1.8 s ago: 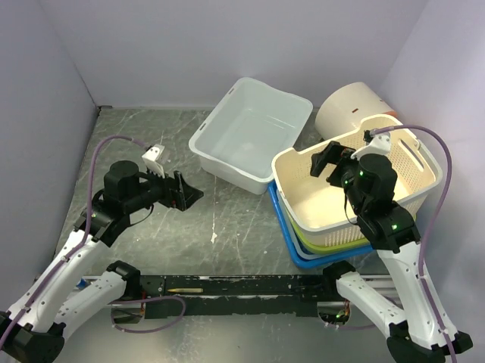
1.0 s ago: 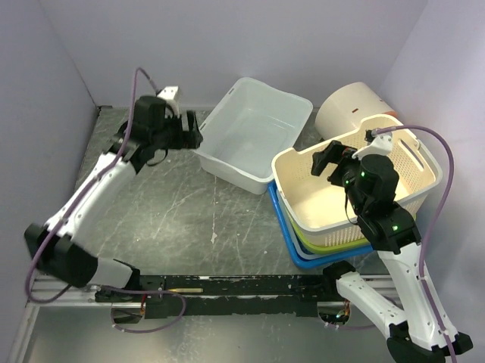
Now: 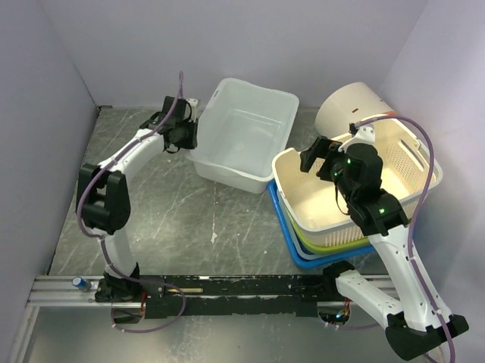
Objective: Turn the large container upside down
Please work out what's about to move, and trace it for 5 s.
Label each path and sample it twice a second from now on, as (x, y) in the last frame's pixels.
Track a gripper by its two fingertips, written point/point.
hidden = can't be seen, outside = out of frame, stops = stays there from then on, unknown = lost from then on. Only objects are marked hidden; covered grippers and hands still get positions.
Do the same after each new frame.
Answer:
large white plastic tub: (242, 135) (223, 149) (206, 162) (200, 159) (166, 143) (132, 128) (140, 129) (150, 130) (158, 133) (163, 139) (166, 139)
robot's left gripper: (190, 145)/(196, 146) (156, 176)/(166, 177) (145, 172)/(171, 171) (153, 164)/(173, 161) (155, 159)/(161, 158) (99, 116)/(107, 117) (121, 105)/(124, 109) (166, 118)/(167, 122) (188, 134)/(189, 145) (189, 132)/(193, 146) (191, 131)/(195, 145)
robot's right gripper: (303, 152)/(332, 159) (298, 153)/(326, 158) (304, 154)/(331, 160) (306, 153)/(333, 161) (305, 153)/(331, 161) (299, 155)/(324, 163) (294, 158)/(318, 166) (294, 158)/(318, 166) (298, 162)/(323, 170) (300, 160)/(327, 168) (298, 157)/(325, 164)

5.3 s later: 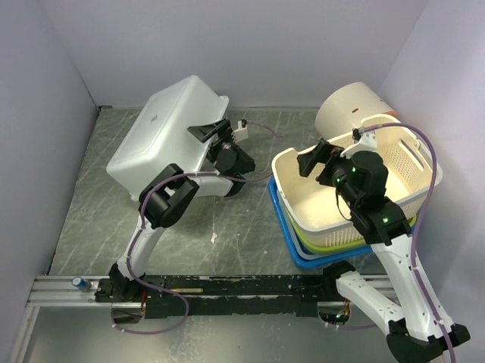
large white plastic tub: (167, 138) (171, 137) (172, 138) (172, 140) (172, 141) (159, 138) (166, 144) (180, 156) (184, 160) (184, 160) (160, 152)
robot's left gripper: (191, 127)/(197, 141) (193, 126)/(199, 140) (188, 121)/(198, 134) (197, 131)/(205, 144) (177, 144)/(188, 154) (166, 146)/(177, 154) (178, 136)/(197, 139) (191, 123)/(218, 123) (211, 137)/(235, 146) (236, 157)/(256, 166) (182, 159)/(205, 157)
robot's right gripper: (300, 156)/(327, 162) (301, 156)/(327, 162) (298, 155)/(324, 162) (294, 141)/(322, 147) (289, 138)/(316, 142) (268, 139)/(292, 142) (258, 132)/(275, 131) (286, 113)/(308, 100) (289, 115)/(315, 106) (300, 133)/(327, 128) (302, 145)/(330, 141)

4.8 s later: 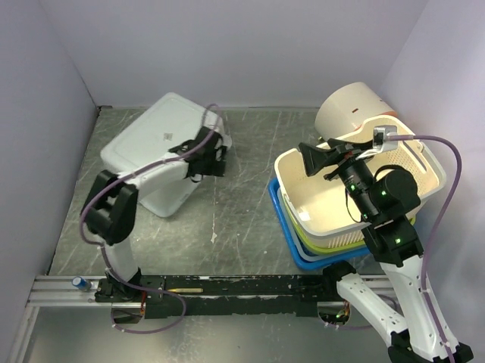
large white plastic tub: (165, 154) (152, 149) (148, 148) (145, 147) (142, 145) (142, 145) (157, 138) (172, 136) (178, 140) (177, 141) (163, 139)
robot's left gripper: (198, 168)/(220, 171) (218, 148)/(241, 150) (170, 185)/(195, 185) (122, 176)/(146, 169) (115, 199)/(132, 178) (72, 170)/(84, 147) (105, 153)/(122, 138) (138, 146)/(163, 141) (204, 186)/(228, 193) (142, 173)/(165, 168) (166, 148)/(192, 144)
robot's right gripper: (302, 142)/(329, 138) (300, 147)/(327, 144) (298, 150)/(325, 147) (302, 149)/(329, 147) (294, 148)/(320, 145) (295, 149)/(321, 145) (293, 148)/(319, 145) (291, 149)/(317, 146) (292, 152)/(317, 149) (296, 155)/(321, 152) (299, 141)/(328, 143)

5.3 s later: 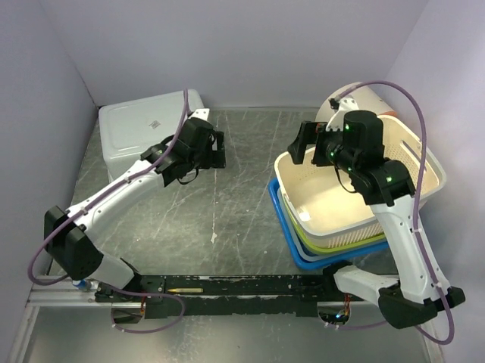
large white plastic tub: (155, 138) (155, 138) (151, 137) (147, 137) (144, 136) stops
cream perforated basket: (358, 183) (358, 183) (358, 183) (358, 183) (358, 183) (358, 183) (356, 183) (349, 184) (339, 185) (332, 184) (326, 181)
green plastic basin: (347, 208) (347, 208) (347, 208) (347, 208) (347, 208) (347, 208) (345, 208) (338, 209) (327, 210) (321, 211) (316, 211)
blue plastic tray: (341, 215) (341, 215) (341, 215) (341, 215) (341, 215) (341, 215) (339, 215) (332, 216) (323, 217) (317, 217) (313, 215)
shallow translucent tray: (342, 214) (342, 214) (342, 214) (342, 214) (342, 214) (342, 214) (340, 214) (332, 215) (323, 216) (317, 216) (313, 215)
robot's left gripper: (197, 157)/(222, 157) (200, 157)/(225, 157) (235, 141)/(256, 142) (193, 148)/(215, 149) (229, 148)/(254, 149) (269, 189)/(297, 188) (276, 197)/(293, 195) (282, 192)/(288, 191) (264, 173)/(270, 173) (263, 169)/(269, 169) (259, 164)/(265, 164)
robot's right gripper: (289, 148)/(319, 146) (291, 174)/(321, 169) (296, 161)/(327, 159) (297, 162)/(329, 161) (318, 147)/(350, 151) (329, 146)/(359, 153) (327, 150)/(358, 156) (326, 145)/(357, 151) (329, 138)/(360, 141) (358, 133)/(396, 143) (369, 152)/(409, 161)

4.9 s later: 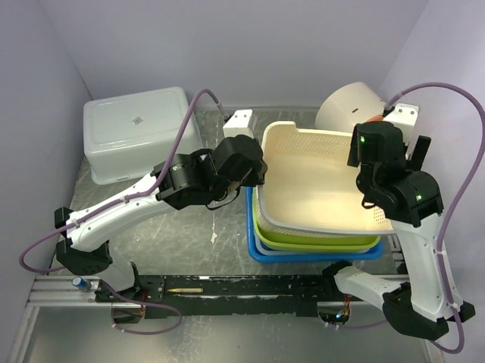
cream perforated basket: (327, 181) (320, 179) (314, 178) (313, 173) (314, 156) (314, 139) (250, 122) (184, 152) (186, 167) (188, 176) (186, 184)
robot's left gripper: (259, 164)/(265, 165) (245, 161)/(251, 161) (238, 163)/(243, 163) (238, 164)/(243, 164) (238, 164)/(242, 164) (235, 138)/(239, 138) (170, 125)/(174, 124) (110, 173)/(115, 171) (118, 192)/(140, 187) (119, 182)/(153, 174) (116, 182)/(150, 174)
robot's right gripper: (368, 150)/(408, 160) (355, 159)/(394, 163) (347, 140)/(385, 144) (366, 151)/(403, 155) (382, 152)/(385, 152) (395, 125)/(399, 125) (321, 96)/(325, 96) (234, 118)/(238, 117) (239, 154)/(242, 154) (229, 168)/(245, 162) (233, 167)/(254, 160)

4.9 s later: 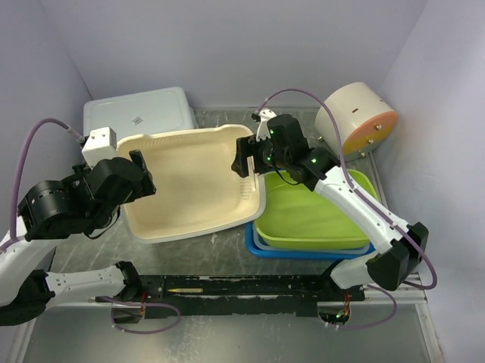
cream perforated basket: (190, 184) (170, 186) (168, 186) (168, 186) (166, 186) (166, 186) (169, 187) (173, 187) (182, 182) (256, 156) (255, 147)
green plastic basin: (318, 209) (318, 209) (318, 209) (318, 209) (335, 209) (366, 207) stops
blue plastic tray: (312, 213) (312, 213) (312, 213) (312, 213) (329, 214) (359, 212) stops
shallow translucent tray: (312, 213) (312, 213) (312, 213) (312, 213) (329, 214) (359, 212) stops
robot's left gripper: (117, 182)/(150, 174) (122, 175)/(156, 168) (173, 170)/(205, 172) (177, 166)/(208, 165) (162, 160)/(194, 157) (172, 155)/(203, 158) (174, 147)/(202, 148) (218, 165)/(239, 165) (246, 178)/(246, 178) (276, 134)/(276, 134) (246, 111)/(246, 111)
robot's right gripper: (232, 167)/(254, 160) (244, 167)/(270, 159) (257, 200)/(284, 196) (251, 194)/(281, 189) (262, 212)/(291, 208) (280, 199)/(311, 200) (259, 186)/(288, 184) (272, 188)/(301, 189) (278, 187)/(308, 188) (306, 169)/(338, 174) (304, 171)/(337, 176)

